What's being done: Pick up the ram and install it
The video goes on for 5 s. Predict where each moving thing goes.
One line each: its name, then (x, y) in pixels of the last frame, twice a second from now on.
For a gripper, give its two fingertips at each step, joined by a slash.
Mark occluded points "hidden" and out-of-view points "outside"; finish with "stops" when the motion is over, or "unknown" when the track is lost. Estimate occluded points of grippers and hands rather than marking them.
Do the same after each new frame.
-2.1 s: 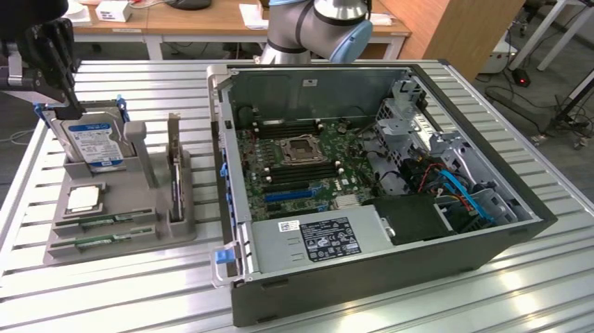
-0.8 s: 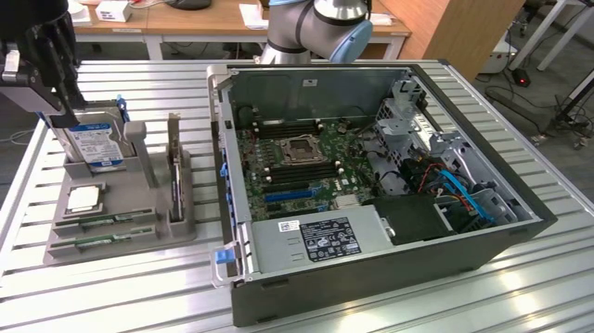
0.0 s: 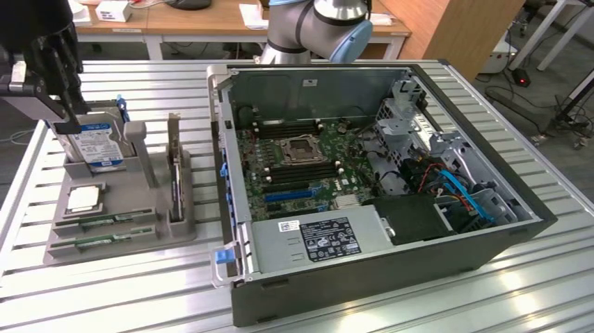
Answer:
gripper: (78, 114)/(72, 131) (81, 119)/(75, 137) (83, 124)/(77, 141) (85, 128)/(79, 146) (87, 132)/(81, 149) (88, 135)/(83, 153) (90, 138)/(84, 155) (91, 140)/(85, 158) (92, 143)/(87, 160) stops

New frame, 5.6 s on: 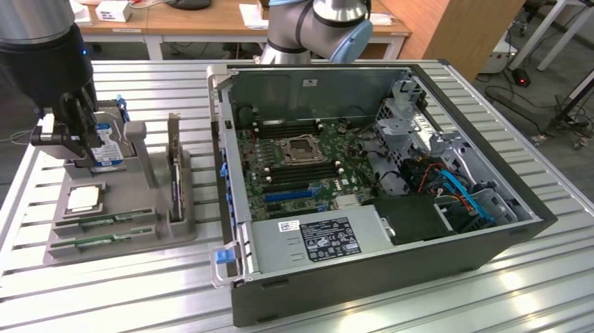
gripper: (93, 148)/(88, 165) (92, 151)/(87, 168) (92, 152)/(87, 170) (91, 153)/(86, 171) (91, 155)/(86, 173) (90, 159)/(85, 177) (91, 166)/(86, 185) (93, 169)/(88, 187) (95, 172)/(90, 191) stops

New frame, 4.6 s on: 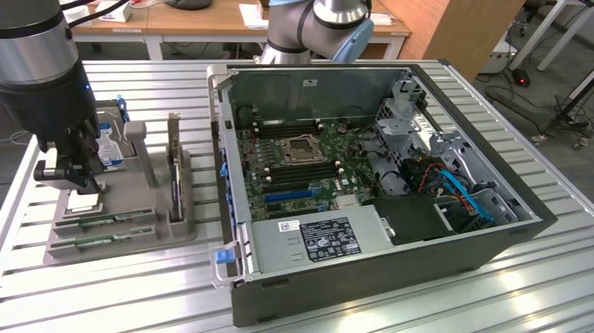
gripper: (95, 173)/(90, 191) (95, 174)/(90, 193) (94, 179)/(89, 198) (93, 183)/(88, 203) (93, 186)/(88, 206) (94, 188)/(89, 208) (94, 189)/(89, 209) (95, 190)/(90, 209) (96, 192)/(91, 212) (98, 196)/(93, 216) (100, 199)/(95, 218)

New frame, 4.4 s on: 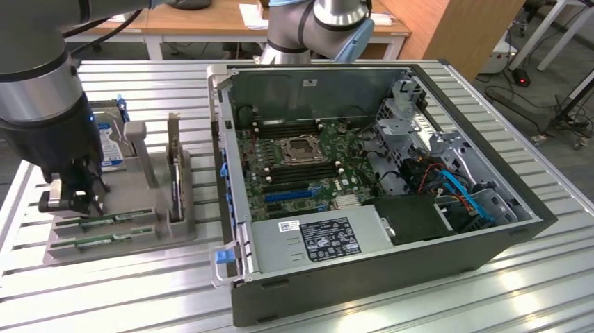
gripper: (98, 195)/(93, 215) (99, 198)/(95, 218) (101, 202)/(97, 221) (102, 203)/(98, 222) (102, 205)/(97, 225) (102, 207)/(97, 227) (103, 210)/(99, 230) (105, 214)/(101, 233) (107, 217)/(103, 236) (109, 219)/(105, 238) (110, 221)/(106, 240)

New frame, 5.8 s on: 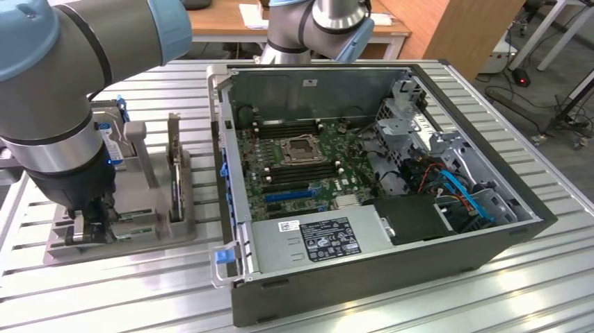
gripper: (110, 223)/(107, 241) (110, 223)/(107, 242) (111, 224)/(108, 242) (111, 225)/(109, 244) (112, 227)/(110, 245) (113, 228)/(110, 247) (116, 228)/(113, 246) stops

